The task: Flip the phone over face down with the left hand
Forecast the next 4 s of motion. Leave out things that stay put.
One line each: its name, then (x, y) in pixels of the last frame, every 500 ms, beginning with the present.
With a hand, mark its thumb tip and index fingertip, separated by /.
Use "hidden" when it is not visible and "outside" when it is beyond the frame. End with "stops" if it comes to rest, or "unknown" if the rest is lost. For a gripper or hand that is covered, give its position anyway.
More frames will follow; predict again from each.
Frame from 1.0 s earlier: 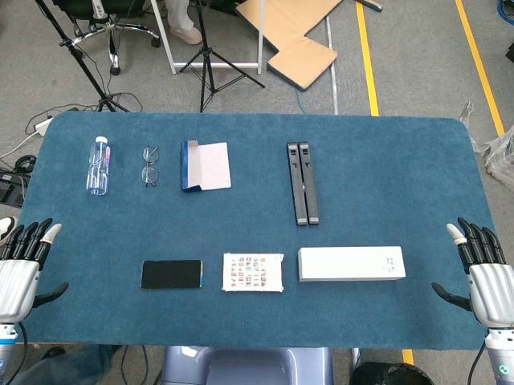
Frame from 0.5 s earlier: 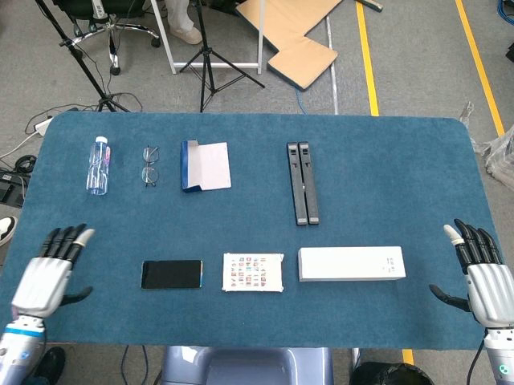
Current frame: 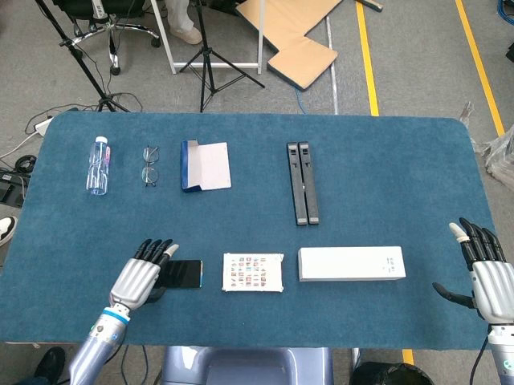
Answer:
light blue smartphone: (172, 274) (172, 274) (172, 274) (172, 273) (171, 271) (167, 277) (167, 270) (171, 257) (171, 257)
left robot hand: (165, 287)/(177, 245) (171, 291)/(184, 249) (172, 289)/(184, 249) (172, 287)/(182, 249) (169, 286)/(182, 254) (161, 287)/(177, 267) (160, 272)/(174, 253) (157, 248)/(166, 212) (116, 245)/(116, 192)

